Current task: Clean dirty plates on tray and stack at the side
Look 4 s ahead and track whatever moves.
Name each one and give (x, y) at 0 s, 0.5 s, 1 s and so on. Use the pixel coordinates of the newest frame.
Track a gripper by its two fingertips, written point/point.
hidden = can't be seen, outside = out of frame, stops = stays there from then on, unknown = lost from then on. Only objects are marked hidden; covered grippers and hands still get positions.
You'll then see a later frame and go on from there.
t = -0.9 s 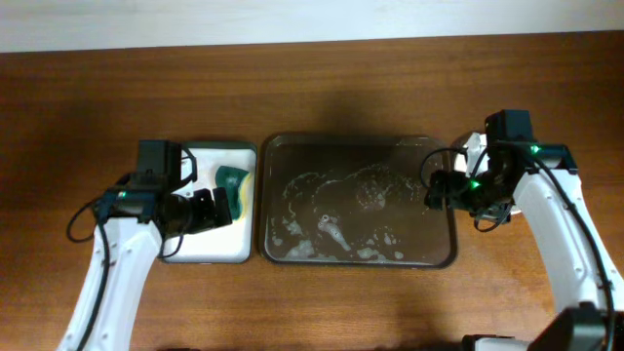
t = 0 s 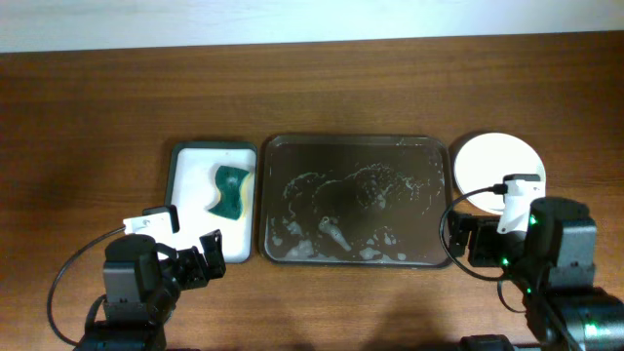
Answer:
robot's left gripper: (167, 242)/(218, 233) (168, 242)/(219, 234) (168, 243)/(219, 234) (168, 243)/(219, 234) (156, 225)/(207, 219) (161, 224)/(214, 222) stops
robot's right gripper: (450, 216)/(505, 216) (453, 204)/(508, 201) (431, 215)/(482, 208) stops

